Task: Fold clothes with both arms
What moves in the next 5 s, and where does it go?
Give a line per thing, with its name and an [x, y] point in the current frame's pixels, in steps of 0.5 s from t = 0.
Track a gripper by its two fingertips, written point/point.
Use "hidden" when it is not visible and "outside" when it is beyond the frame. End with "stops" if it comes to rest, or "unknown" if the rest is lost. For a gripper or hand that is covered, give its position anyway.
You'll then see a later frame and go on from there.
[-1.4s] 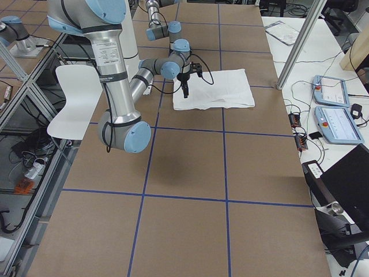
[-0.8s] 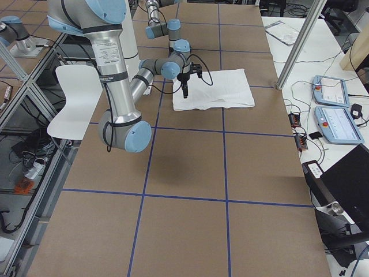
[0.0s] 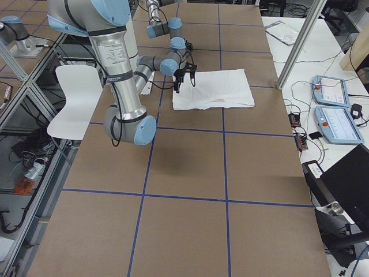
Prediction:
white cloth: [213, 90] [213, 90] [213, 90] [213, 90] [214, 90] [214, 90] [213, 90] [205, 86] [196, 82] [188, 78] [191, 79]
robot's left gripper: [180, 73]/[181, 73] [181, 73]/[181, 73] [181, 73]/[181, 74] [181, 73]/[181, 74] [181, 74]/[181, 74] [181, 74]/[181, 74] [181, 73]/[181, 74] [178, 66]/[178, 66] [165, 53]/[166, 54] [160, 45]/[160, 45] [175, 47]/[175, 48]
robot's right gripper: [183, 84]/[177, 93] [182, 90]/[173, 96] [180, 94]/[170, 100] [180, 95]/[170, 101] [178, 97]/[172, 101] [176, 98]/[175, 99] [178, 94]/[177, 95] [178, 86]/[177, 86] [166, 72]/[166, 72] [163, 66]/[162, 67] [179, 67]/[178, 68]

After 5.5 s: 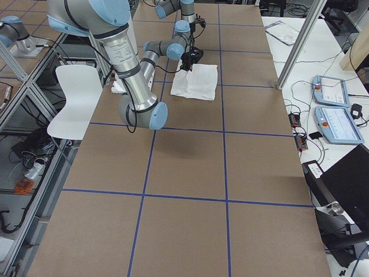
robot's left gripper: [192, 52]/[192, 52] [198, 56]/[198, 57] [204, 59]/[205, 60] [206, 60]/[206, 60] [208, 60]/[209, 61] [215, 49]/[221, 53] [223, 36]/[227, 41] [225, 33]/[229, 38] [225, 32]/[229, 36] stops
robot's right gripper: [190, 73]/[189, 73] [199, 74]/[198, 74] [206, 76]/[206, 77] [208, 79]/[207, 80] [211, 78]/[208, 82] [213, 72]/[206, 80] [205, 66]/[201, 76] [193, 69]/[191, 78] [203, 71]/[203, 80] [225, 73]/[227, 81] [234, 73]/[236, 81]

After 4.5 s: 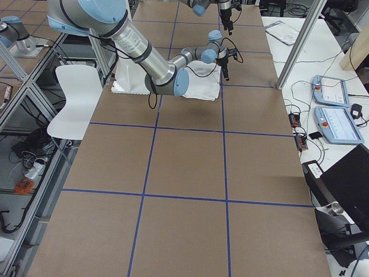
robot's right gripper: [226, 73]/[227, 81] [234, 73]/[236, 81] [234, 82]/[237, 91] [224, 81]/[226, 91] [215, 86]/[216, 94] [213, 86]/[214, 93] [214, 86]/[215, 93] [214, 86]/[215, 92] [213, 87]/[214, 93] [214, 88]/[214, 91] [215, 88]/[215, 89]

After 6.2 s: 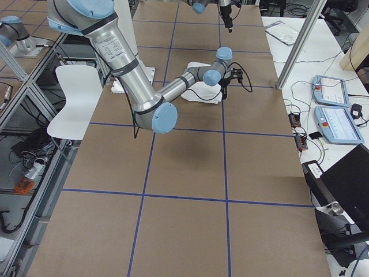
robot's left gripper: [226, 28]/[230, 33] [227, 21]/[227, 26] outside/[225, 6] outside/[218, 2] outside/[215, 3] outside/[211, 0] stops
robot's right gripper: [223, 93]/[223, 99] [233, 111]/[237, 123] [233, 148]/[241, 163] [216, 176]/[224, 195] [213, 178]/[219, 197] [212, 174]/[214, 194] [207, 179]/[208, 199] [207, 182]/[206, 203] stops

